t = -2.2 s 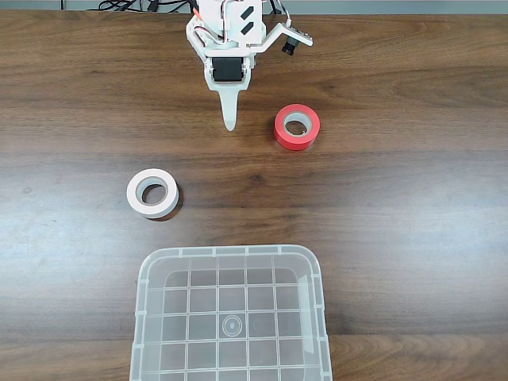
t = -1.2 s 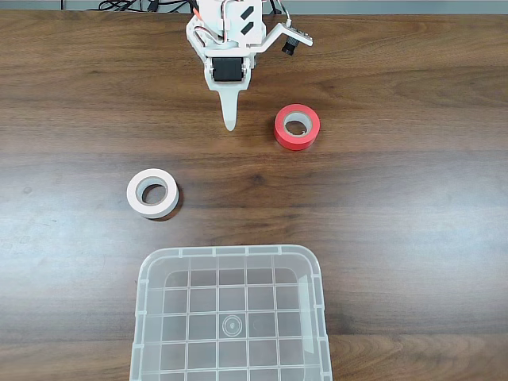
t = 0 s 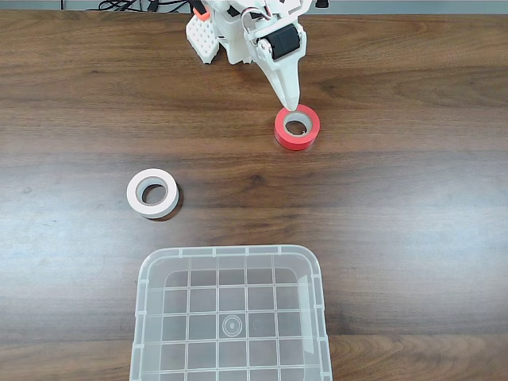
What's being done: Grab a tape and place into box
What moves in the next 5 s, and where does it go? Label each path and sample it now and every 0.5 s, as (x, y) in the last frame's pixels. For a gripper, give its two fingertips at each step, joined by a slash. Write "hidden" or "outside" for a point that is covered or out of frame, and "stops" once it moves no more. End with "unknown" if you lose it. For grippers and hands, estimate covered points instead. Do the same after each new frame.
red tape roll: (297, 127) (297, 127) (297, 127) (297, 127) (297, 127) (294, 126) (287, 125) (292, 125) (285, 124) (256, 152) (248, 269)
gripper: (292, 112)/(292, 113) (287, 107)/(287, 107) (297, 104)/(297, 104) (301, 129)/(302, 129) (304, 129)/(321, 146) (304, 137)/(324, 152) (297, 138)/(301, 141) (303, 139)/(307, 142) (296, 140)/(300, 144) (263, 170)/(266, 172) (256, 288)/(259, 294)

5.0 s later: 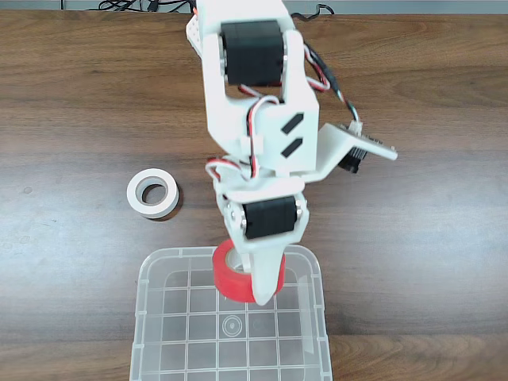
red tape roll: (248, 269) (251, 288) (253, 307) (254, 315) stops
gripper: (256, 288)/(259, 294) (243, 312)/(246, 321) (238, 292)/(246, 315) (225, 282)/(232, 305) (220, 266)/(223, 280) (266, 96)/(266, 96) (249, 21)/(249, 21) (243, 102)/(243, 102) (231, 123)/(231, 123) stops

